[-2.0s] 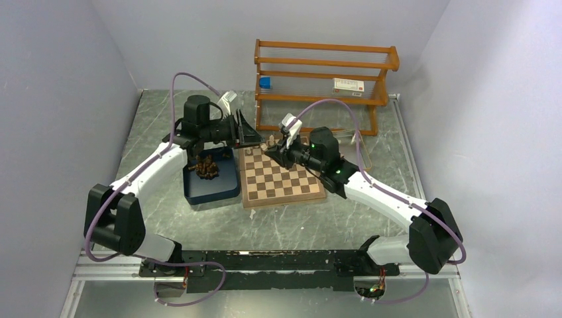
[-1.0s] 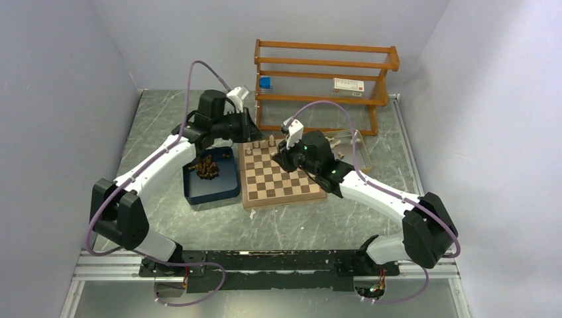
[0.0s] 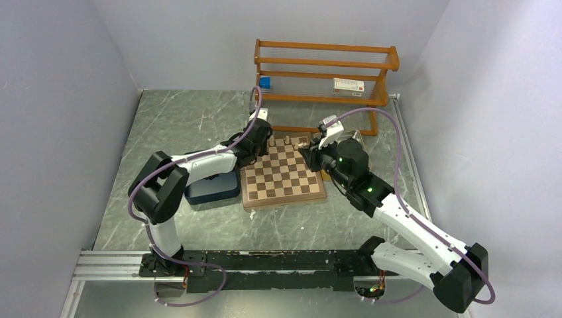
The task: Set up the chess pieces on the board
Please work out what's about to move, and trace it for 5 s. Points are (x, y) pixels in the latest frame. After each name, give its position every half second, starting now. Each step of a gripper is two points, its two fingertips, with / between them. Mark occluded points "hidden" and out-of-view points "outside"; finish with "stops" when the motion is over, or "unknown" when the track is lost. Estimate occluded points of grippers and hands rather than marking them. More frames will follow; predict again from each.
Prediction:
light wooden chess piece: (301, 146) (302, 146) (304, 145) (304, 145) (304, 145) (305, 145) (305, 145) (301, 148) (293, 157) (288, 162) (284, 163)
robot's left gripper: (262, 145)/(264, 145) (261, 148)/(262, 148) (260, 147)/(261, 147) (259, 149)/(260, 149) (258, 149)/(260, 149) (257, 149)/(260, 149) (255, 149)/(261, 150) (258, 144)/(264, 145) (275, 140)/(284, 142) (279, 162)/(286, 161) (282, 166)/(287, 165)
robot's right gripper: (301, 148)/(303, 146) (302, 147)/(304, 146) (303, 147)/(306, 145) (304, 147)/(307, 146) (305, 147)/(308, 146) (305, 147)/(308, 146) (305, 147)/(308, 146) (302, 150)/(305, 148) (292, 160)/(295, 158) (286, 165)/(287, 163) (284, 164)/(286, 162)

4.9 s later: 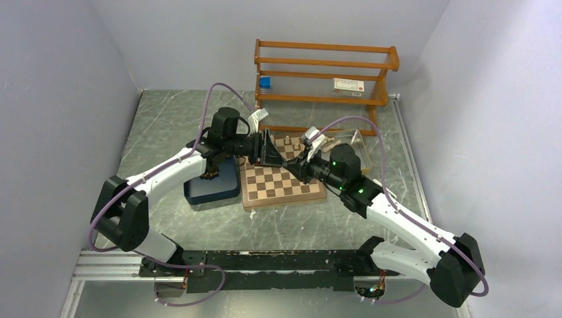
light wooden chess piece: (284, 163) (284, 163) (282, 164) (280, 164) (278, 164) (277, 163) (276, 159) (275, 155) (277, 151) (290, 137) hidden
robot's left gripper: (282, 166)/(287, 165) (282, 167)/(287, 166) (280, 164)/(286, 163) (279, 165)/(283, 163) (278, 165)/(280, 164) (276, 163)/(278, 161) (277, 157)/(277, 155) (276, 155)/(276, 152) (275, 154)/(275, 152) (264, 151)/(269, 141) (237, 143)/(256, 144)
robot's right gripper: (284, 164)/(286, 162) (283, 165)/(285, 163) (282, 167)/(283, 165) (280, 166)/(282, 164) (279, 167)/(280, 165) (276, 166)/(284, 161) (277, 156)/(284, 154) (277, 154)/(282, 154) (278, 153)/(279, 154) (292, 140)/(293, 141) (301, 125)/(303, 124)

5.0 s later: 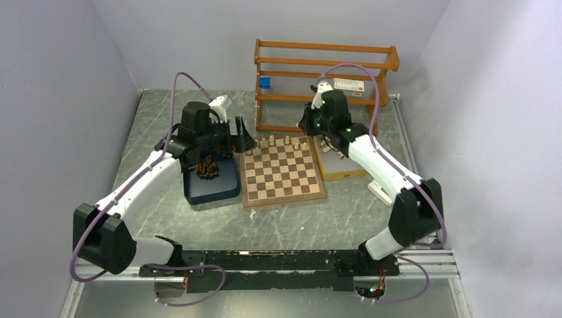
robot's left gripper: (237, 143)/(256, 144) (214, 141)/(237, 146) (208, 139)/(232, 143) stops
robot's right gripper: (300, 125)/(303, 124) (305, 128)/(308, 127) (300, 137)/(302, 136) (300, 139)/(303, 138) (300, 139)/(303, 137) (303, 140)/(306, 138) (303, 140)/(306, 138) stops

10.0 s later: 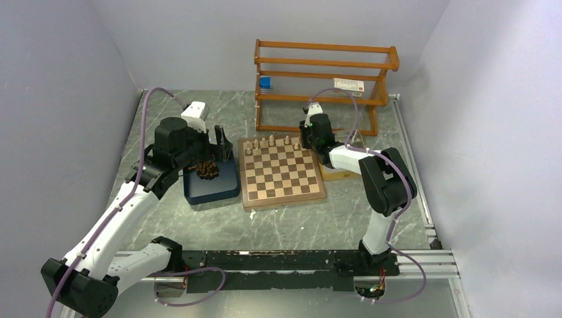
robot's right gripper: (302, 136)/(306, 135) (302, 137)/(305, 137) (302, 135)/(305, 134) (302, 135)/(305, 134) (301, 135)/(306, 134) (299, 126)/(307, 124) (337, 124)/(343, 124) (339, 147)/(347, 147) (338, 152)/(344, 151) (340, 152)/(343, 151) (338, 139)/(341, 139)

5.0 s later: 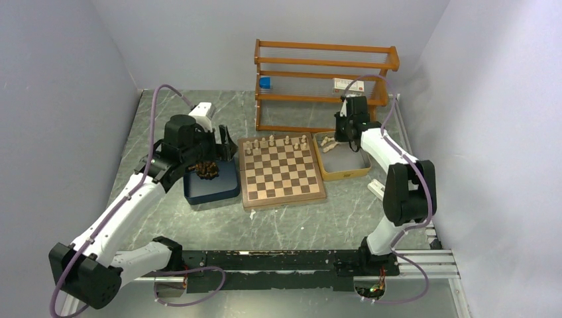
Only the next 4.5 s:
light wooden pawn: hidden (278, 135) (273, 134) (273, 135) (272, 137) (271, 140) (271, 143) (271, 145) stops
robot's left gripper: (218, 144)/(238, 147) (255, 141)/(269, 143) (267, 144)/(279, 146) (271, 140)/(282, 143) (276, 142)/(278, 143) (272, 147)/(274, 149) (272, 148)/(274, 151) stops
robot's right gripper: (335, 136)/(337, 136) (280, 130)/(281, 130) (272, 126)/(273, 127) (272, 130)/(273, 130) (271, 133)/(273, 133) (270, 142)/(272, 142) stops

